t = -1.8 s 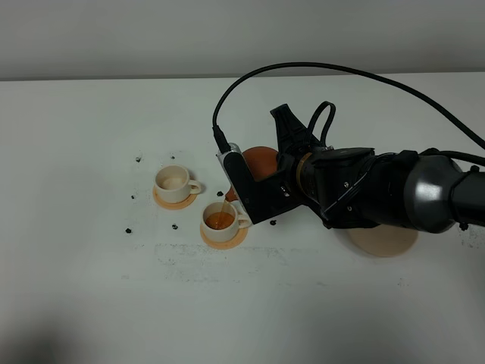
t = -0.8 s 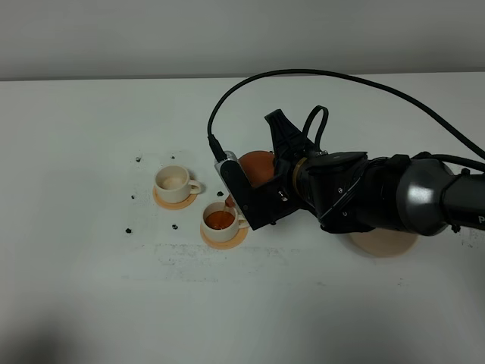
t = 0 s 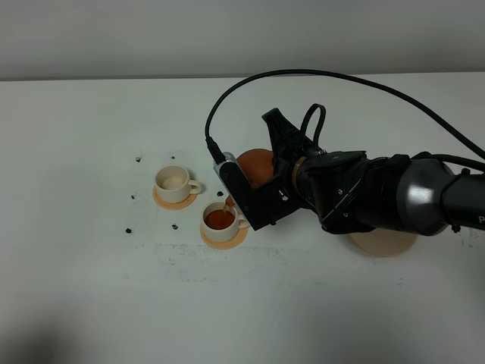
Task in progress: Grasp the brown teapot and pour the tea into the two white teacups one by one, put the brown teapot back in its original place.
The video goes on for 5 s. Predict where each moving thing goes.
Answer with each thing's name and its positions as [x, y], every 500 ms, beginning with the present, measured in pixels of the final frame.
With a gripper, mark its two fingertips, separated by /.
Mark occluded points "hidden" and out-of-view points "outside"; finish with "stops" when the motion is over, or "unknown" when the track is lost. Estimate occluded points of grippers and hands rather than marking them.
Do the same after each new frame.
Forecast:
brown teapot: [255, 177] [252, 179] [253, 183] [251, 182] [251, 182] [251, 180] [250, 181] [252, 169] [260, 179] [254, 208] [250, 234]
black robot gripper: [279, 180]/[274, 171] [276, 181]/[271, 172] [276, 185]/[271, 176] [275, 184]/[270, 176] [274, 184]/[269, 175] [274, 183]/[269, 175] [273, 184]/[269, 175] [276, 174]/[273, 165] [284, 189]/[287, 179] [280, 228]/[285, 219] [276, 260]/[282, 251]

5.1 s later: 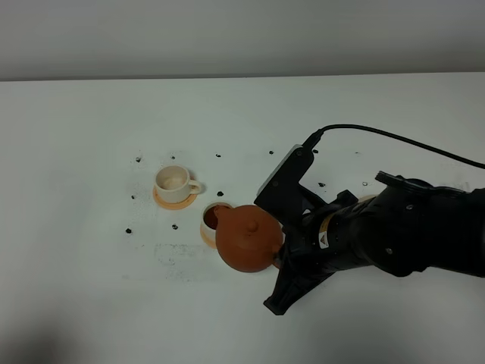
brown teapot: [251, 239] [253, 259] [251, 245] [238, 174] [220, 142] [212, 146] [206, 147] [204, 148] [205, 145] stops
black robot gripper: [277, 265]/[283, 256] [278, 282]/[284, 272] [277, 267]/[283, 258] [263, 191]/[269, 182] [246, 154]/[250, 145] [238, 154]/[240, 145] [232, 152]/[232, 142] [231, 152]/[229, 142] [231, 147]/[228, 138] stops

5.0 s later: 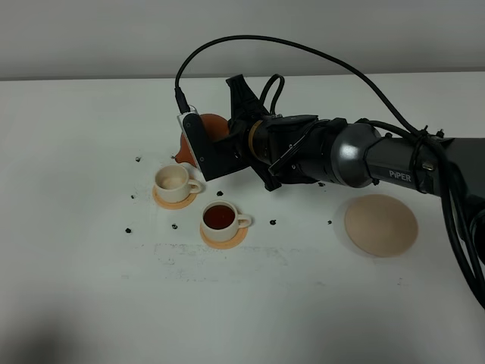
brown teapot: [207, 142] [202, 144] [202, 143] [203, 141] [201, 142] [197, 139] stops
black robot gripper: [233, 144]/[229, 135] [227, 146]/[223, 137] [227, 146]/[222, 137] [228, 143]/[223, 135] [226, 144]/[220, 136] [222, 141]/[216, 132] stops

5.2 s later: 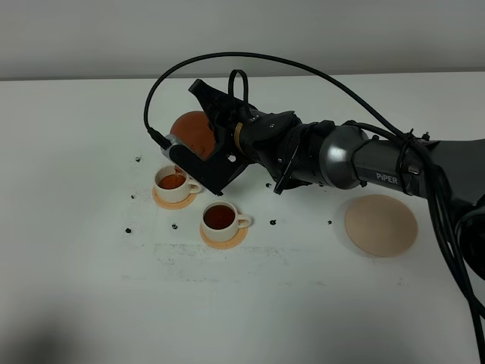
brown teapot: [196, 140] [194, 136] [194, 135] [195, 136] [195, 136] [195, 136] [194, 134] [193, 131] [192, 127] [222, 98] [227, 105]
black robot gripper: [221, 140]/[214, 133] [219, 137]/[213, 130] [219, 136]/[212, 129] [220, 136]/[213, 130] [220, 136]/[213, 130] [220, 136]/[213, 130] [220, 136]/[213, 129] [219, 133]/[213, 126] [218, 131]/[214, 123] [247, 111]/[249, 102] [249, 124]/[255, 116]

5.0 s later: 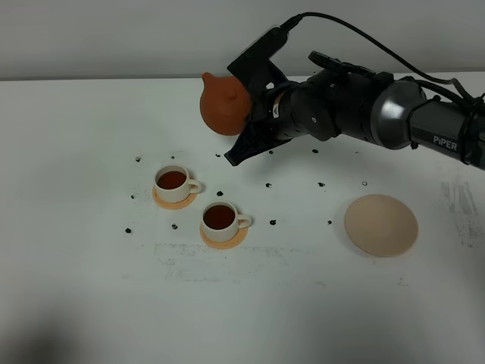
brown teapot: [227, 105] [235, 137] [261, 160] [316, 168] [370, 177] [381, 198] [382, 208] [382, 217] stops
black robot gripper: [249, 124]/[255, 116] [255, 153]/[261, 146] [278, 178]/[285, 172] [330, 193]/[338, 189] [382, 209]/[391, 207] [391, 234]/[400, 233] [391, 245]/[400, 244] [390, 253]/[400, 251] [382, 243]/[398, 233] [395, 229]/[406, 212] [429, 229]/[430, 205]

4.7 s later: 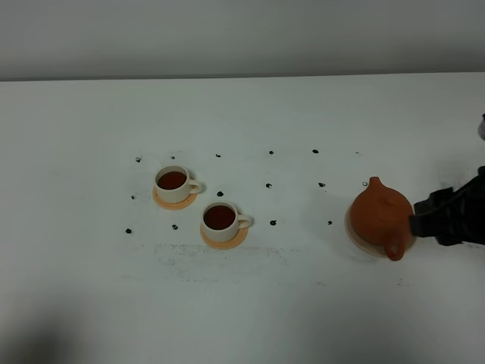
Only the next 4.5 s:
black robot gripper: [410, 224]/[416, 207] [443, 232]/[441, 203] outside outside outside outside outside outside outside outside

